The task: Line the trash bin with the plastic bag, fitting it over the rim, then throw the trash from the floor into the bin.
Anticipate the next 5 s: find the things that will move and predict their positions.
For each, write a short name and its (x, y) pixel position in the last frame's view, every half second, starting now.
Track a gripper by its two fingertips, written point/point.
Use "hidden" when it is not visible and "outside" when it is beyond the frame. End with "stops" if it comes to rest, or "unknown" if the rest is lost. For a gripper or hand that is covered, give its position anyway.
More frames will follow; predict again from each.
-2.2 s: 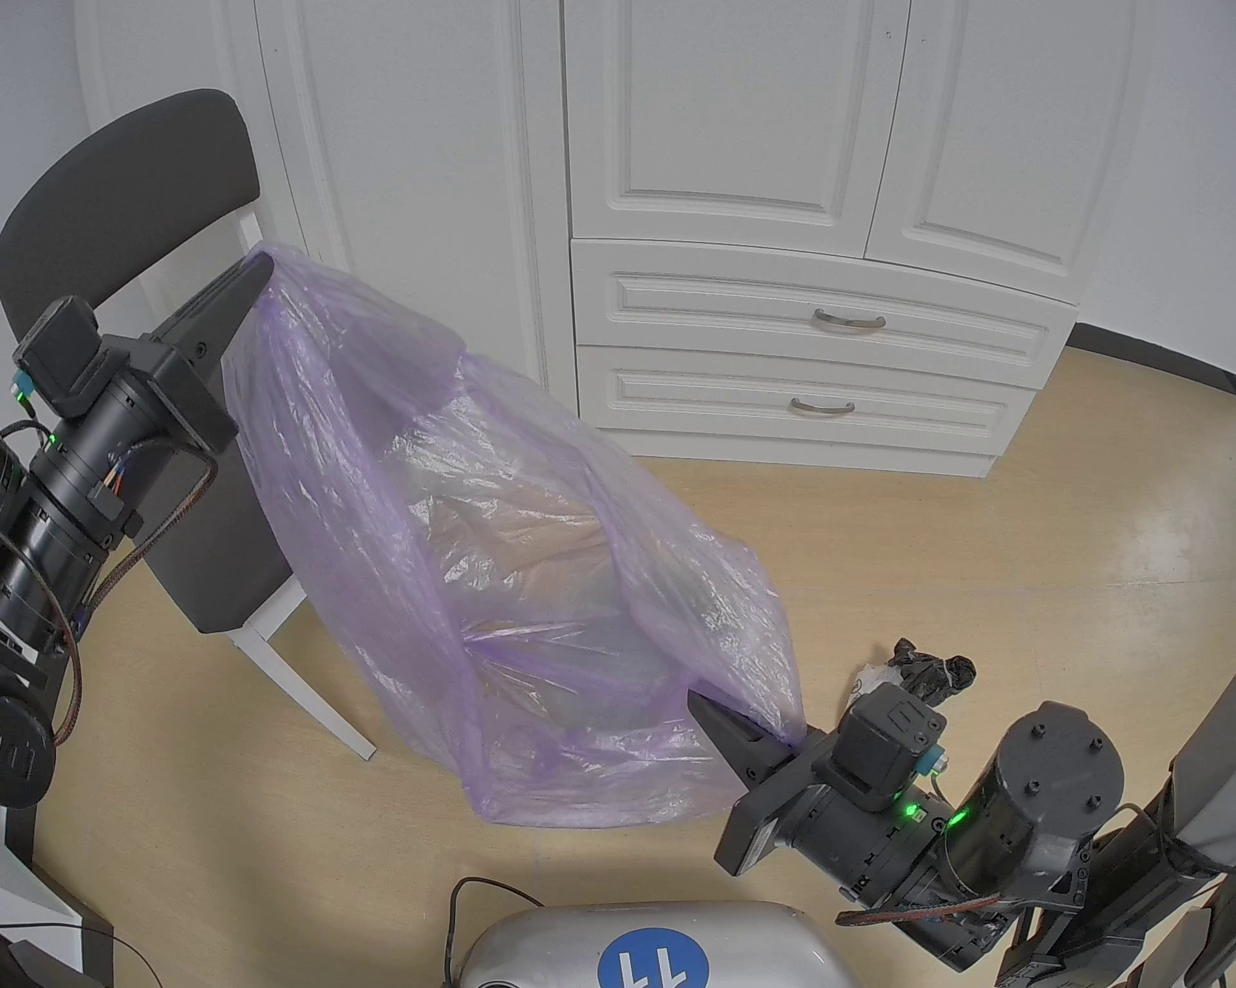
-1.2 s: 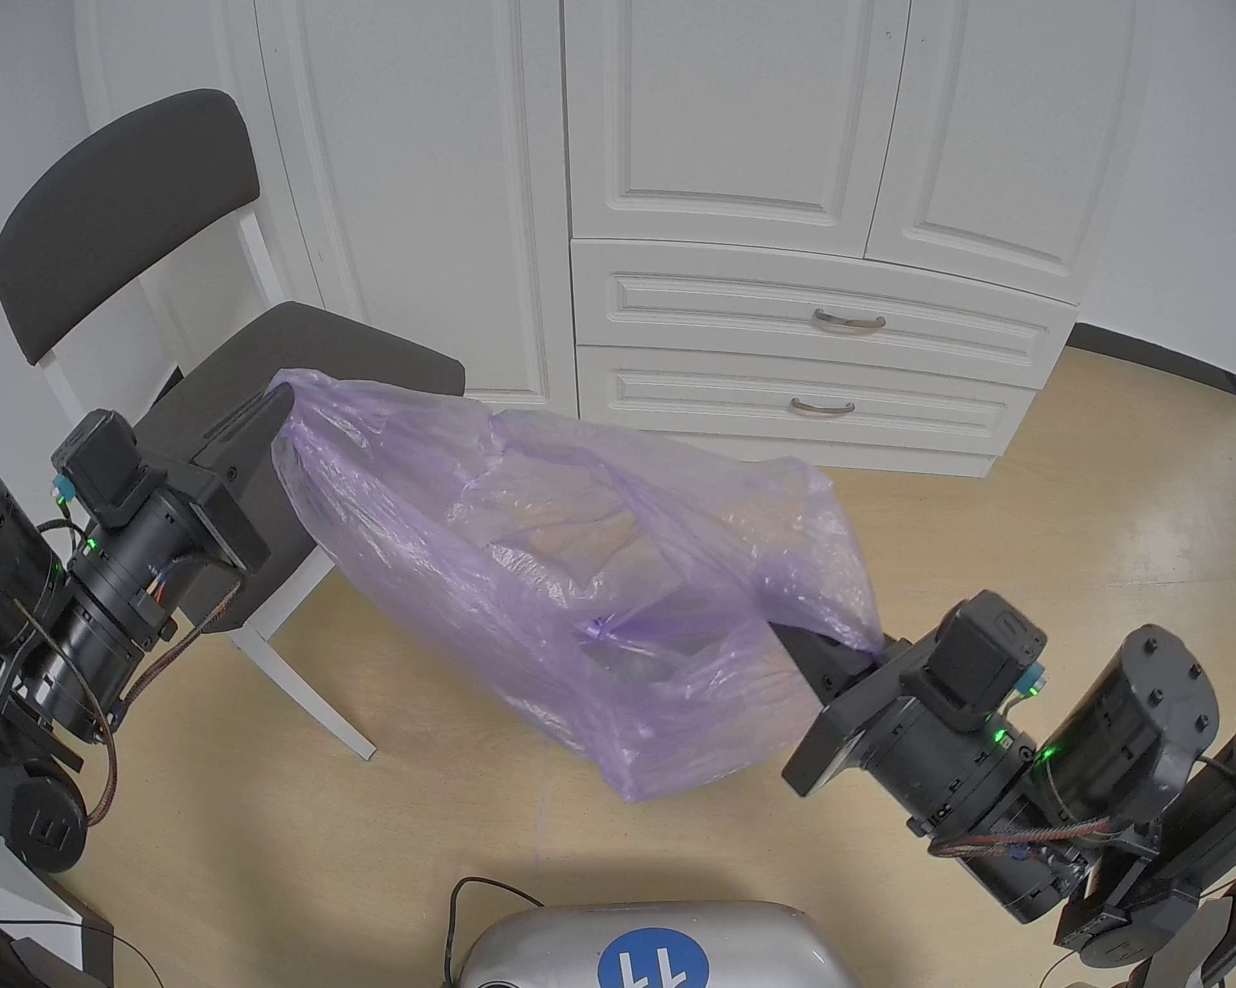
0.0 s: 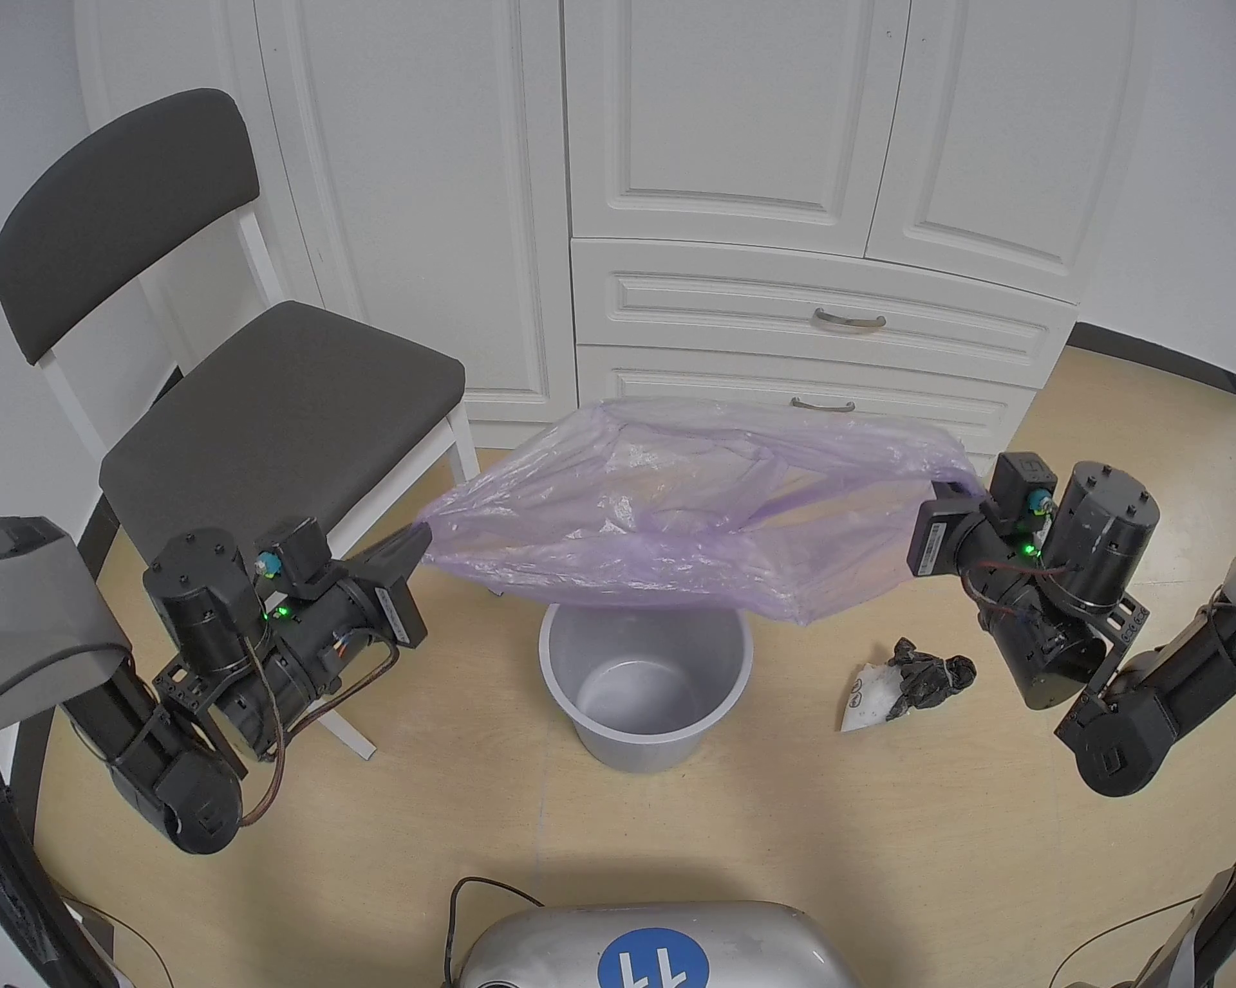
purple plastic bag: (699, 509) (686, 527) (684, 540) (675, 555) (670, 570) (665, 586) (659, 603) (654, 626) (659, 636) (657, 652) (661, 643)
robot's left gripper: (419, 528)/(424, 528) (377, 476)/(382, 476) (361, 460)/(365, 461) (428, 418)/(433, 419) (550, 419)/(556, 419) (587, 475)/(593, 476) (587, 510)/(592, 511) (594, 541)/(600, 541) (596, 541)/(602, 542) (594, 588)/(598, 588) (531, 551)/(536, 551)
robot's right gripper: (938, 469)/(944, 469) (967, 512)/(972, 511) (971, 502)/(976, 501) (868, 478)/(874, 477) (768, 500)/(774, 500) (748, 513)/(754, 513) (738, 528)/(743, 529) (728, 560)/(733, 561) (756, 562)/(761, 563) (748, 602)/(752, 604) (802, 580)/(806, 581)

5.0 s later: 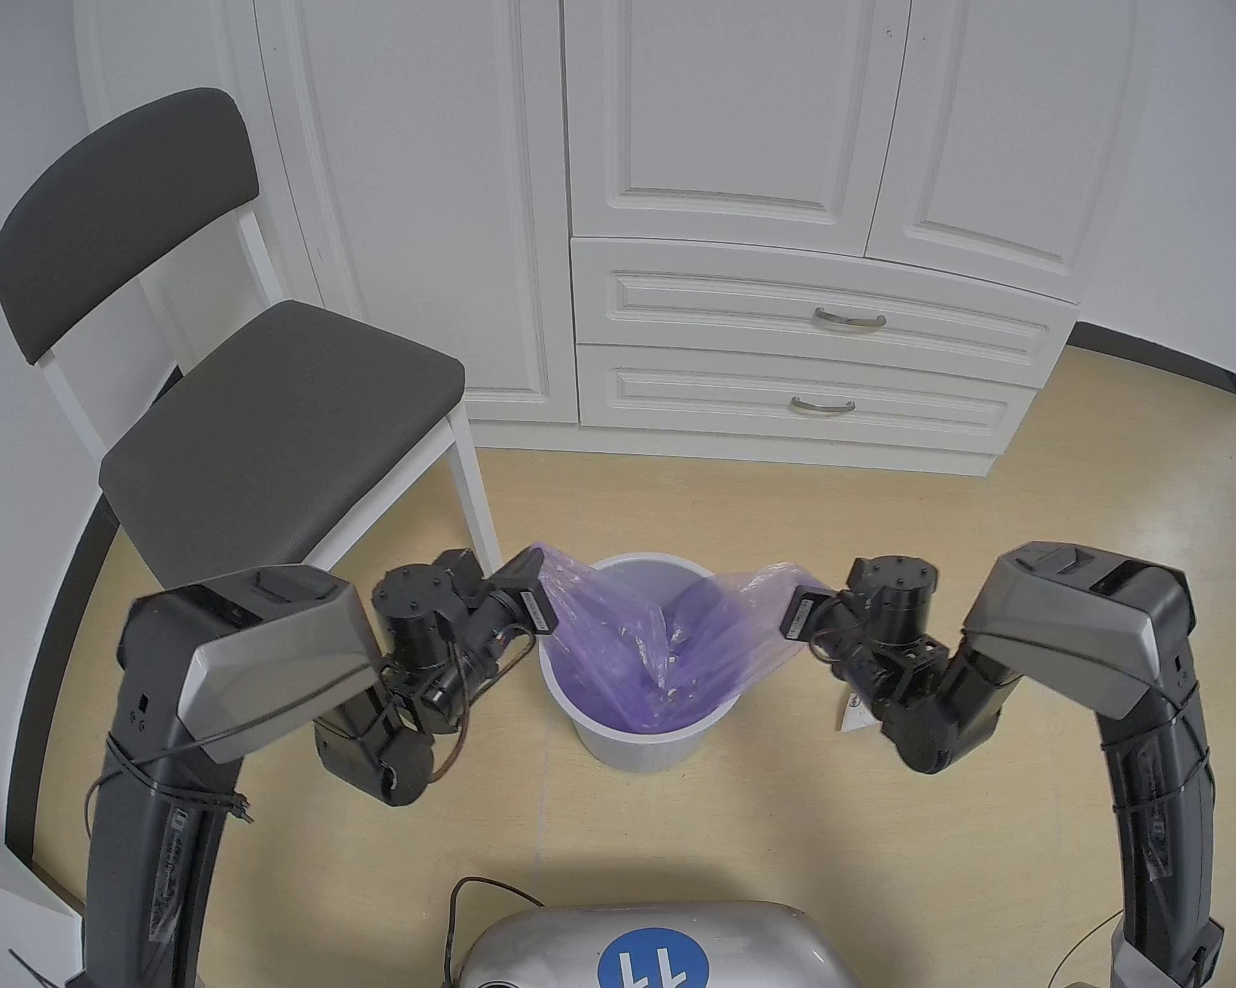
purple plastic bag: (661, 643) (661, 643) (670, 656) (680, 669) (689, 688) (680, 710) (662, 692) (658, 690) stops
robot's left gripper: (531, 551)/(536, 551) (460, 571)/(464, 571) (452, 592)/(456, 593) (448, 631)/(451, 632) (446, 668)/(450, 670) (458, 691)/(461, 693) (447, 658)/(451, 660) (453, 675)/(457, 677) (450, 690)/(454, 691) (442, 699)/(446, 701) (443, 697)/(447, 699)
robot's right gripper: (802, 580)/(806, 581) (853, 607)/(857, 607) (864, 647)/(867, 647) (896, 693)/(899, 691) (890, 725)/(893, 723) (865, 749)/(868, 746) (837, 659)/(841, 658) (822, 655)/(826, 654) (822, 668)/(825, 667) (822, 670)/(826, 669) (802, 684)/(845, 672)

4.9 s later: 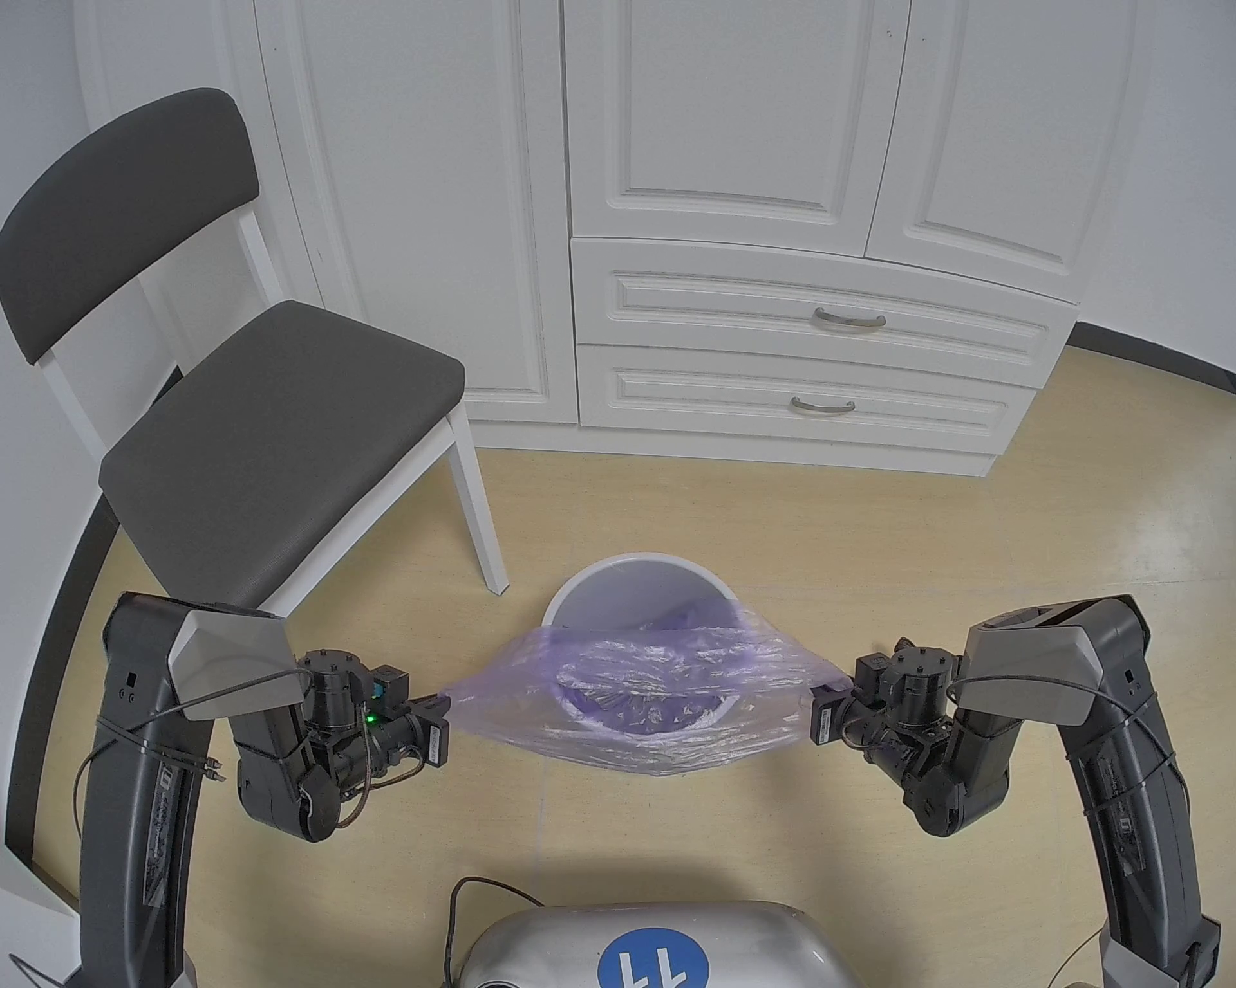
robot's left gripper: (443, 697)/(447, 699) (444, 698)/(448, 699) (445, 699)/(449, 700) (439, 695)/(456, 700) (427, 682)/(491, 718) (431, 637)/(504, 689) (419, 599)/(498, 659) (388, 580)/(470, 651) (321, 593)/(406, 663) (254, 559)/(341, 621) (192, 529)/(279, 581)
robot's right gripper: (816, 681)/(832, 677) (774, 685)/(837, 677) (847, 691)/(880, 682) (861, 622)/(914, 622) (755, 611)/(842, 589) (703, 672)/(797, 635) (653, 670)/(743, 612) (663, 715)/(740, 634) (712, 702)/(797, 608) (662, 710)/(743, 620) (646, 725)/(717, 650)

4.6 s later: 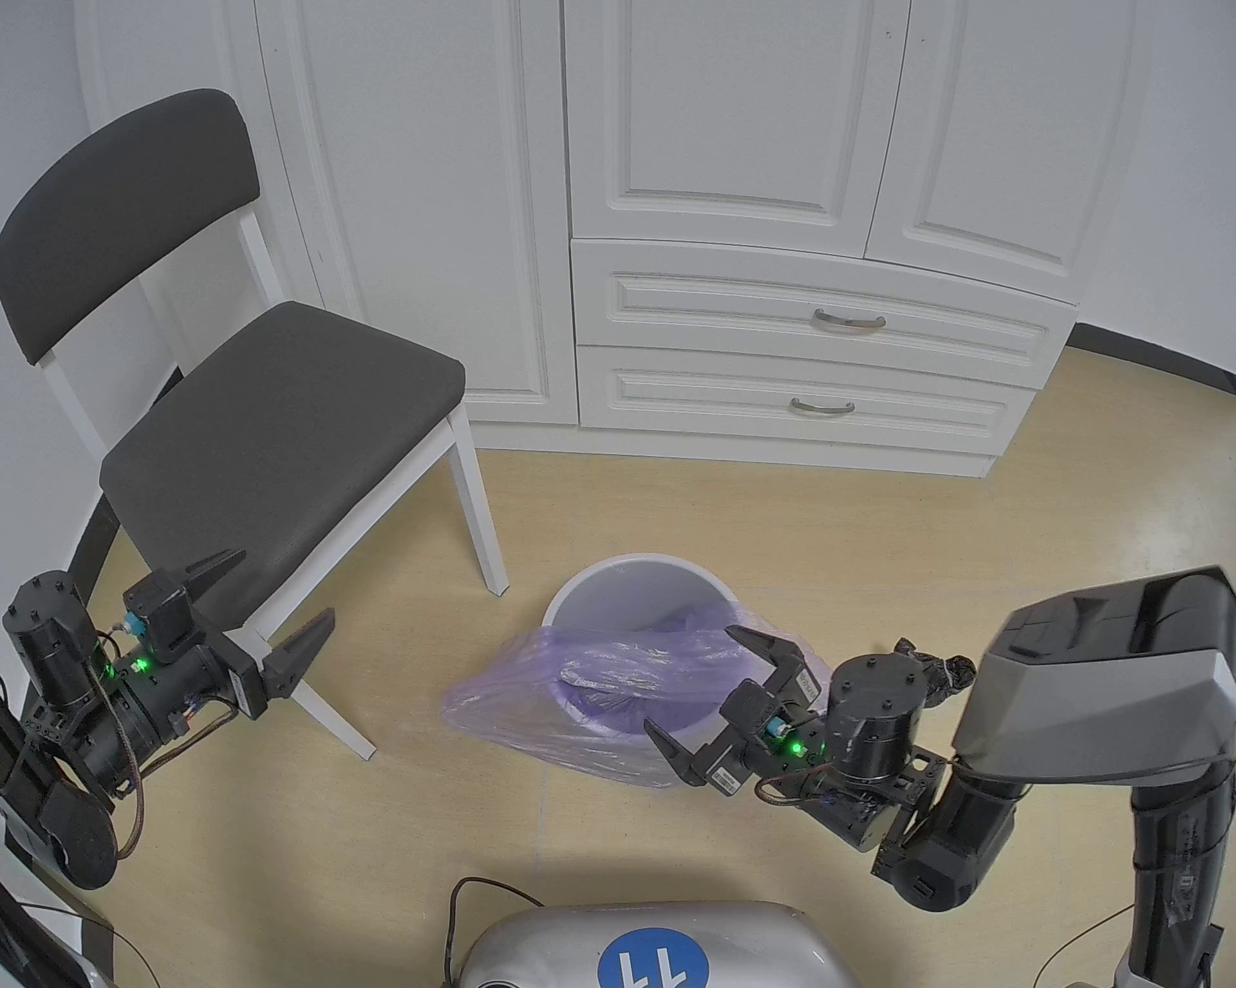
purple plastic bag: (651, 699) (651, 699) (650, 698) (647, 693) (643, 689) (643, 637) (647, 624) (651, 619) (647, 608) (644, 619) (646, 623)
robot's left gripper: (239, 552)/(326, 611) (188, 527)/(274, 577) (185, 529)/(270, 578) (179, 527)/(264, 574) (176, 521)/(261, 568) (178, 518)/(263, 566) (187, 519)/(273, 570) (196, 521)/(282, 575) (203, 522)/(290, 578) (235, 541)/(324, 603) (325, 590)/(420, 654)
robot's right gripper: (654, 719)/(731, 632) (646, 727)/(716, 653) (647, 725)/(716, 656) (647, 699)/(704, 648) (666, 614)/(671, 611) (666, 495)/(671, 494) (694, 463)/(699, 463) (701, 468)/(706, 468) (652, 443)/(742, 443) (662, 519)/(748, 500) (725, 627)/(804, 586)

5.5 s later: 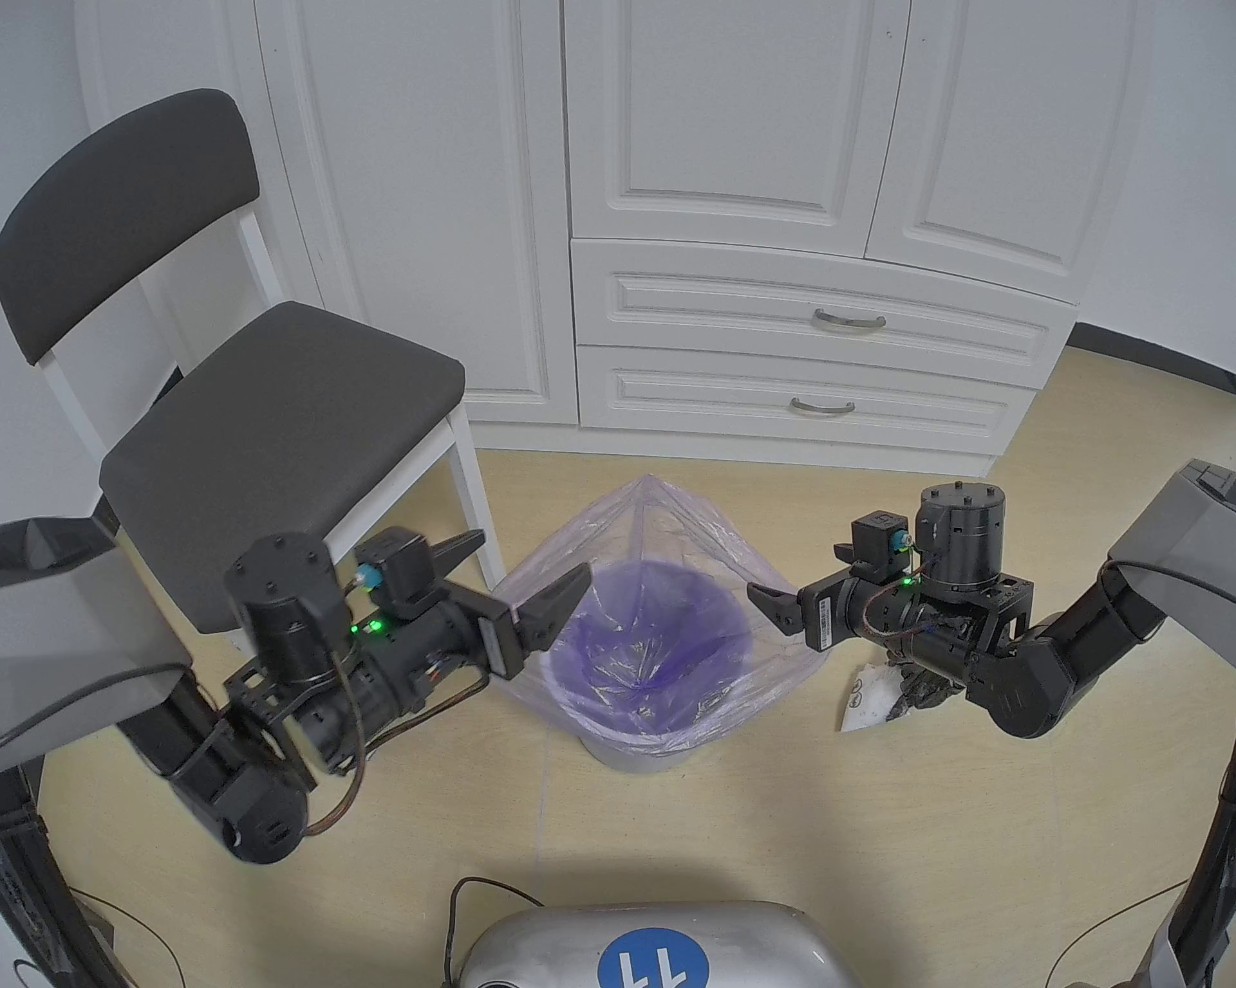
purple plastic bag: (647, 621) (647, 621) (647, 621) (647, 621) (647, 623) (647, 622) (647, 617) (643, 635) (645, 652) stops
robot's left gripper: (480, 536)/(582, 567) (570, 515)/(671, 544) (522, 591)/(609, 627) (509, 584)/(597, 616) (484, 568)/(567, 590) (457, 556)/(538, 571) (441, 539)/(518, 546) (435, 550)/(510, 555) (433, 588)/(505, 597) (421, 618)/(490, 630) (416, 640)/(486, 658)
robot's right gripper: (754, 588)/(837, 551) (757, 569)/(843, 535) (754, 586)/(839, 549) (725, 577)/(811, 579) (733, 563)/(812, 575) (741, 549)/(813, 569) (748, 533)/(811, 563) (745, 556)/(806, 585) (746, 581)/(808, 606) (760, 610)/(825, 630) (760, 595)/(827, 614)

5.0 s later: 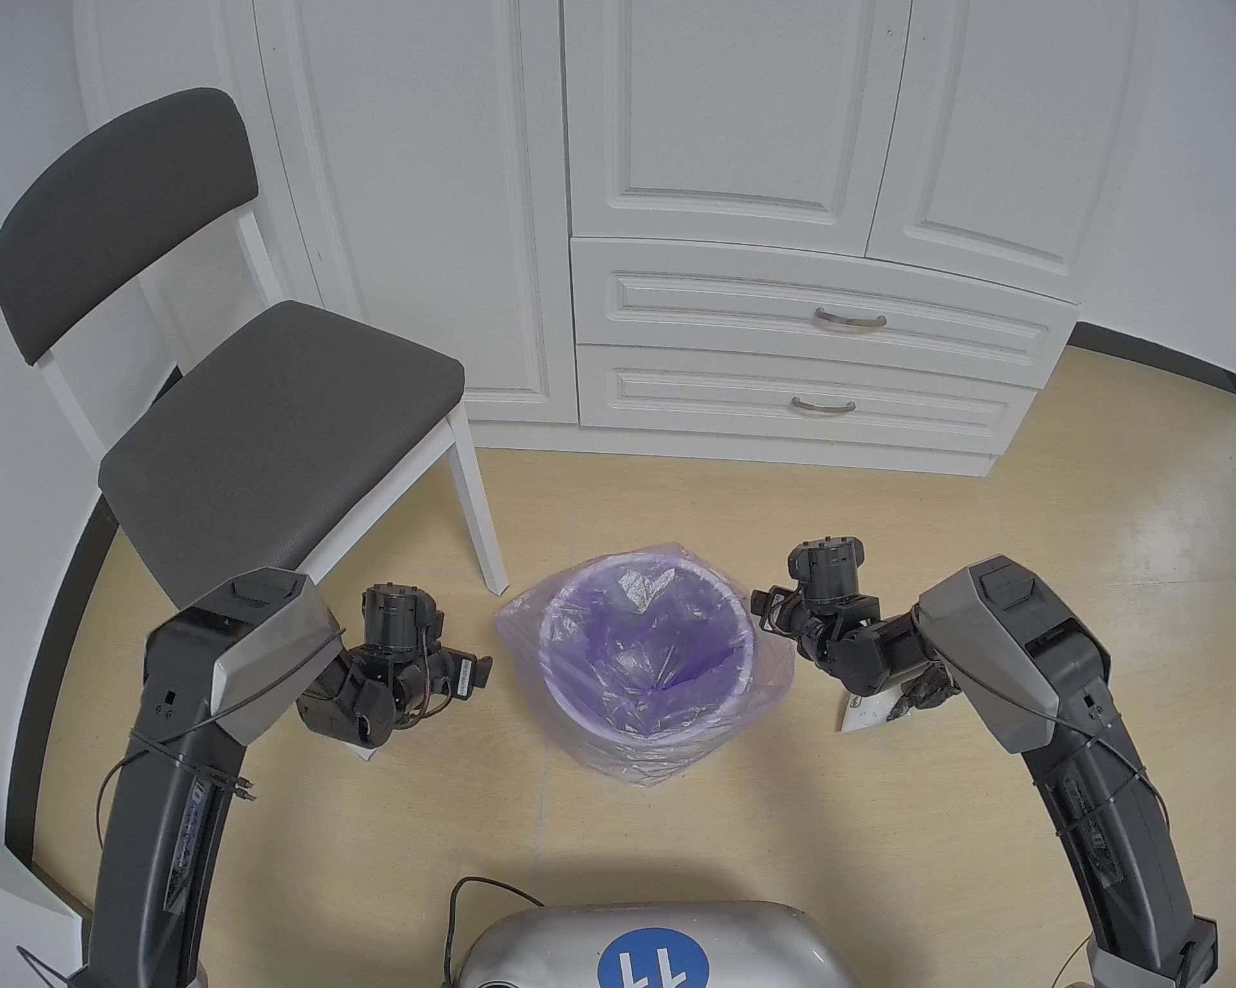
robot's left gripper: (416, 640)/(486, 658) (399, 631)/(474, 656) (410, 603)/(486, 612) (464, 607)/(533, 606) (466, 639)/(533, 637) (452, 651)/(517, 656) (449, 655)/(512, 665) (443, 662)/(506, 674) (424, 671)/(494, 686) (445, 610)/(530, 637) (565, 583)/(640, 634)
robot's right gripper: (760, 595)/(827, 614) (776, 588)/(850, 585) (774, 613)/(847, 601) (782, 634)/(851, 634) (772, 655)/(838, 663) (758, 659)/(823, 670) (752, 694)/(815, 699) (752, 692)/(816, 698) (778, 657)/(844, 663) (851, 582)/(921, 581) (889, 557)/(962, 520)

